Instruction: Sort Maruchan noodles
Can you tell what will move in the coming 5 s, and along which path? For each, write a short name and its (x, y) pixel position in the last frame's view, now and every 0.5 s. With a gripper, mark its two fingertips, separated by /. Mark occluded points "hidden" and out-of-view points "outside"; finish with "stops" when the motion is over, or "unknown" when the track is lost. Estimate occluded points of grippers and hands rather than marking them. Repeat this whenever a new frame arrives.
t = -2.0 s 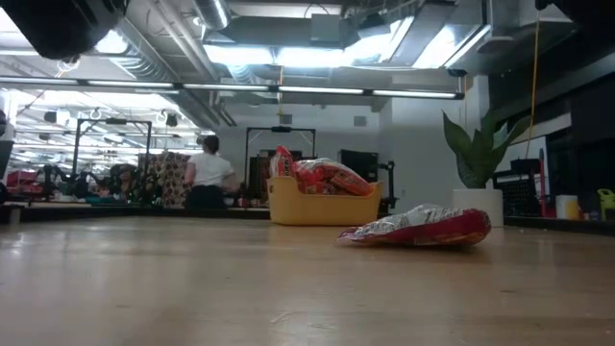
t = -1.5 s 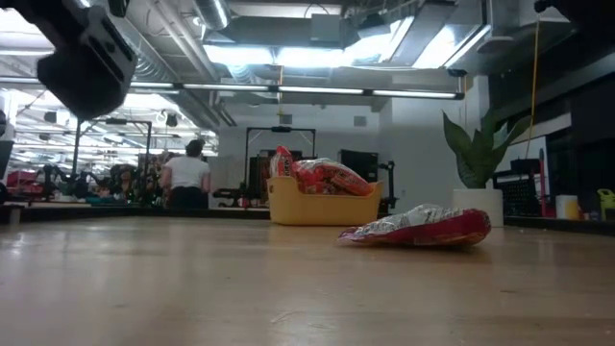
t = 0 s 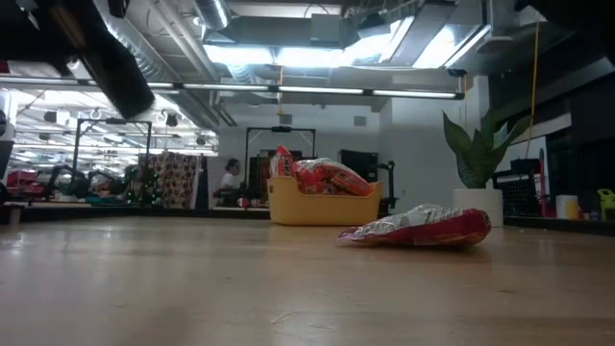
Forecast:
robot's left gripper: outside outside outside outside outside outside outside (163, 20)/(163, 20) (152, 46)/(152, 46) (82, 44)/(82, 44) outside
robot's right gripper: outside outside outside/(48, 83) outside (45, 26)/(113, 64) outside outside outside outside outside outside

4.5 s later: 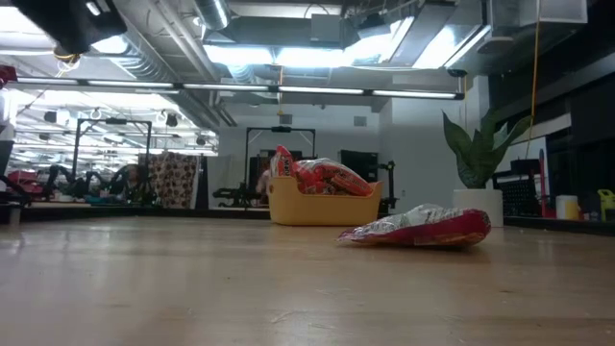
red and white noodle packet: (419, 227) (419, 227) (419, 227) (419, 227) (419, 227) (419, 227) (421, 225) (423, 223) (422, 217) (388, 169) (289, 85)
robot's left gripper: (82, 44)/(82, 44) outside outside outside outside (310, 43)/(307, 23) (339, 188)/(343, 173) (351, 231)/(357, 220) (354, 230)/(360, 220) (332, 147)/(333, 125) outside
robot's right gripper: outside outside outside outside (448, 90)/(479, 91) (441, 206)/(501, 225) (416, 215)/(471, 245) (379, 215)/(430, 253) (379, 216)/(415, 243) (369, 205)/(377, 213) (270, 49)/(275, 60)

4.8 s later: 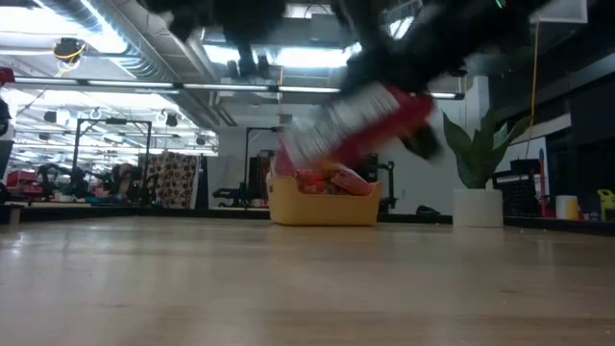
red and white noodle packet: (354, 128) (192, 21) (17, 4) hidden hidden hidden (4, 144) (4, 144) hidden hidden hidden
robot's left gripper: (284, 12)/outside outside outside outside outside outside outside outside outside outside outside
robot's right gripper: (319, 138)/(325, 147) outside outside outside outside outside outside outside/(45, 66) outside outside outside

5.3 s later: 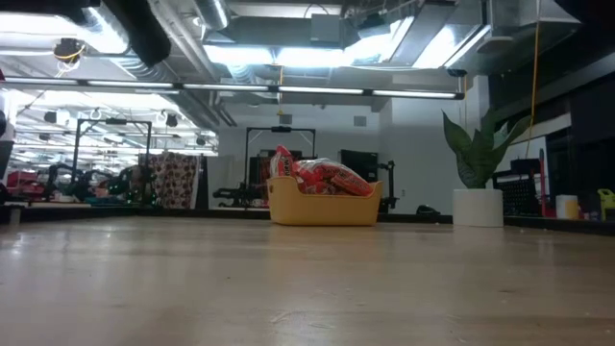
robot's right gripper: outside outside outside outside outside outside outside outside outside (439, 46)/(437, 53) (443, 74)/(442, 80)

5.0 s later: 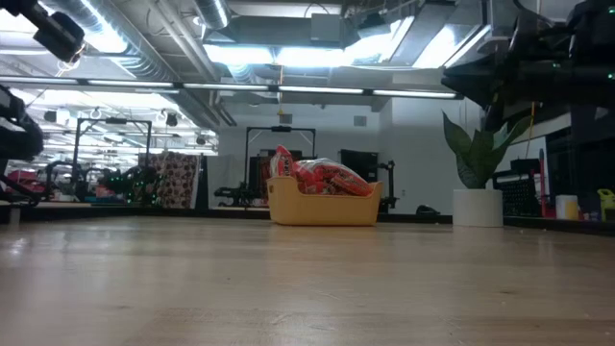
robot's left gripper: outside outside outside outside (141, 14)/(140, 12) (154, 45)/(153, 43) stops
robot's right gripper: (443, 74)/(442, 80) (445, 75)/(443, 82) outside/(447, 8) (476, 8)/(473, 16) (460, 91)/(460, 97) (462, 122)/(462, 127) (463, 129)/(464, 134) stops

